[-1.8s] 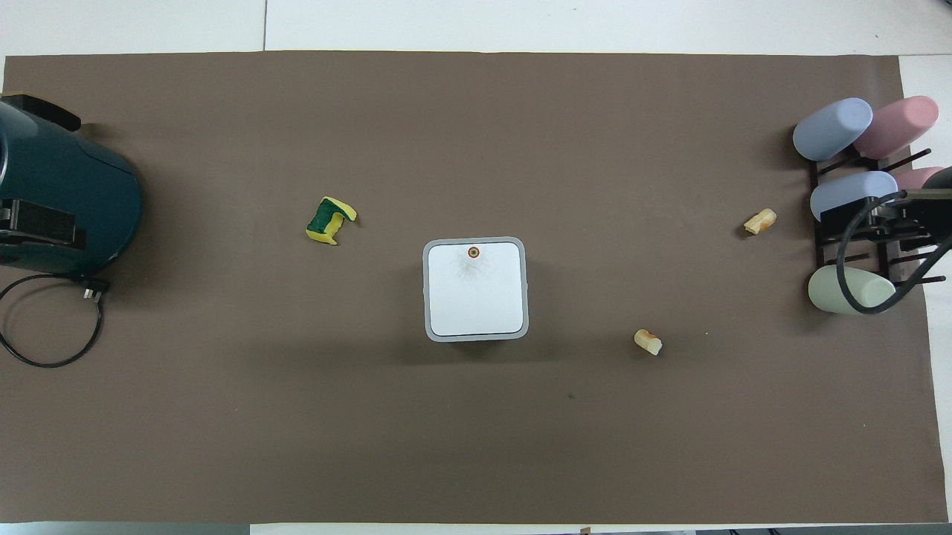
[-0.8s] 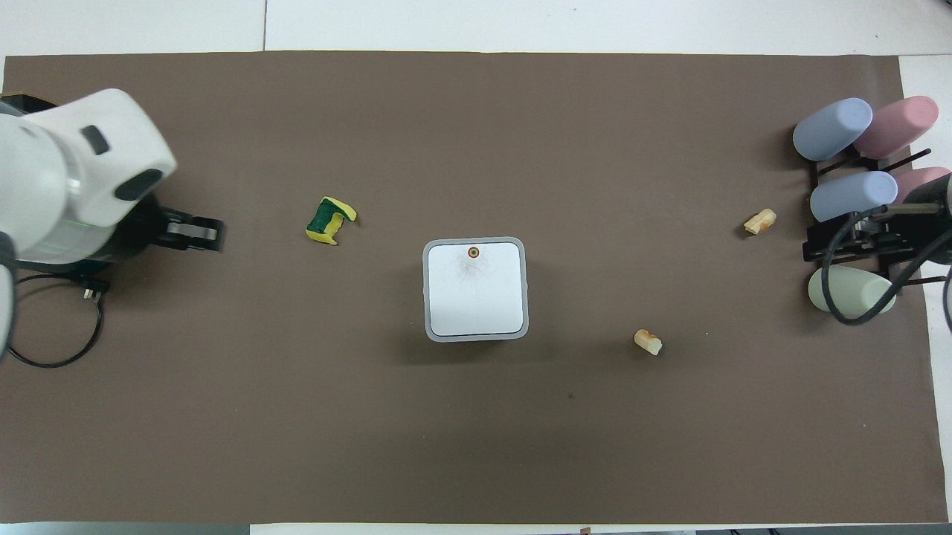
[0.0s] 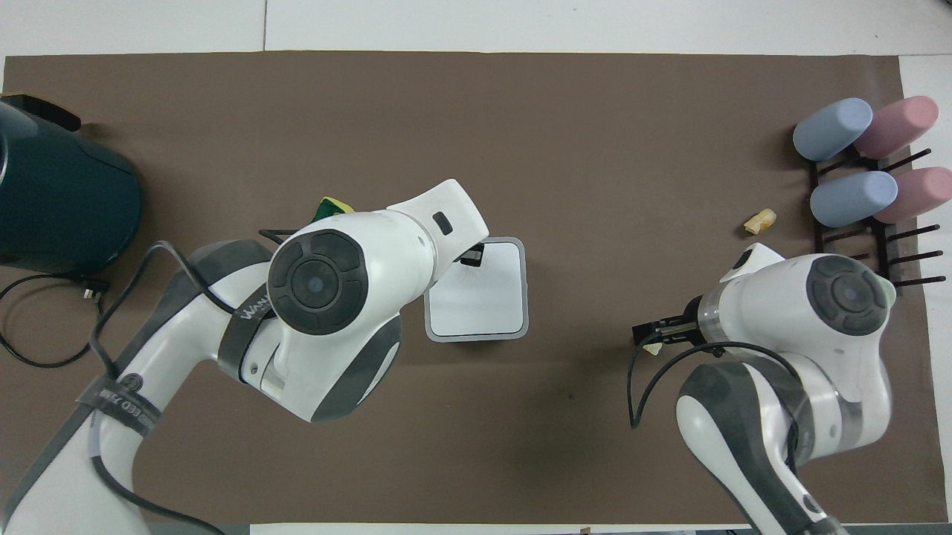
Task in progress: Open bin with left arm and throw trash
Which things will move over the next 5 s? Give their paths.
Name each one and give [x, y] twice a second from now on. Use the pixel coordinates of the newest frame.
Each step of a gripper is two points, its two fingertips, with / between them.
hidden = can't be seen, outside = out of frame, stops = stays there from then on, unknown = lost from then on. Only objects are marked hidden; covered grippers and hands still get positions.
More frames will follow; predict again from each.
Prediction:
white bin lid: [474, 288] [475, 289] [475, 309] [476, 325] stops
yellow and green sponge: [330, 220] [330, 220] [330, 220] [330, 220] [330, 220] [330, 220] [335, 221] [339, 218] [381, 236] [460, 268] [476, 270]
small bread piece: [647, 342] [647, 342] [647, 342] [647, 337] [602, 293] [504, 274] [446, 302] [445, 304] [442, 305] hidden hidden
left gripper: [480, 251]/[478, 260] [490, 264]/[487, 270] [409, 287]/[407, 295] [329, 300]/[328, 309] [296, 257]/[295, 268] [319, 222]/[316, 240] [347, 212]/[343, 236] [348, 211]/[344, 231] [391, 230]/[386, 248] [470, 262]/[462, 280] [487, 265]/[477, 286]
right gripper: [638, 327]/[643, 345] [634, 331]/[646, 355] [636, 333]/[646, 354] [638, 330]/[646, 348] [596, 283]/[602, 301] [501, 261]/[505, 281] [444, 287]/[448, 310] [461, 264]/[464, 290] [552, 219]/[556, 242] [682, 202]/[692, 223] [724, 211]/[735, 233]

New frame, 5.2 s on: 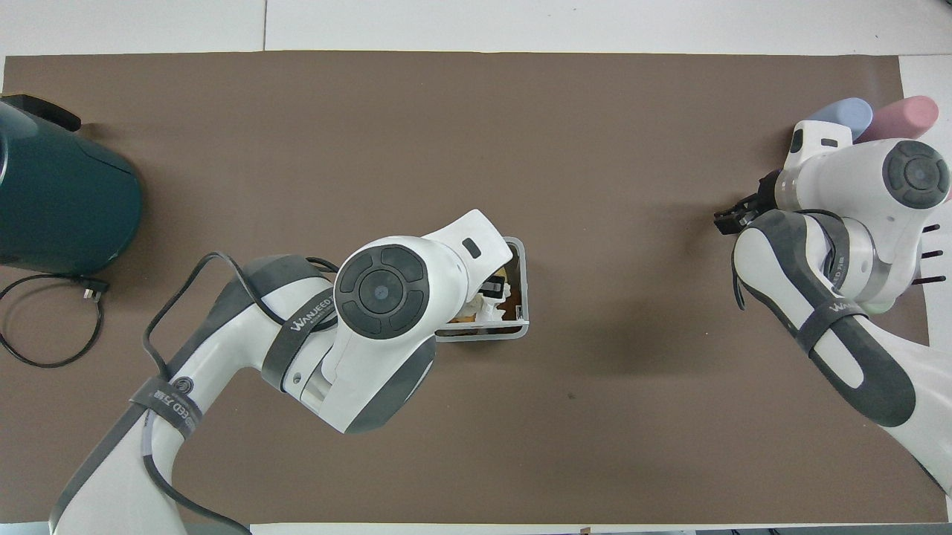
small bread piece: hidden hidden hidden [757, 223] [740, 221] [629, 233] [508, 275] [467, 305] stops
left gripper: [488, 265]/[476, 287] [450, 286]/[449, 306] [301, 250]/[300, 272] [167, 234]/[164, 256] [90, 230]/[88, 251] [77, 231]/[76, 252] [75, 239]/[74, 260] [63, 245]/[62, 266] [54, 247]/[52, 268] [52, 249]/[51, 270] [77, 245]/[75, 266]
right gripper: [733, 213]/[745, 235] [751, 213]/[763, 235] [753, 214]/[763, 232] [752, 215]/[761, 231] [733, 211]/[742, 227] [623, 222]/[629, 239] [504, 263]/[507, 282] [467, 293]/[467, 314] [467, 290]/[467, 317] [570, 225]/[571, 248] [783, 242]/[786, 266]

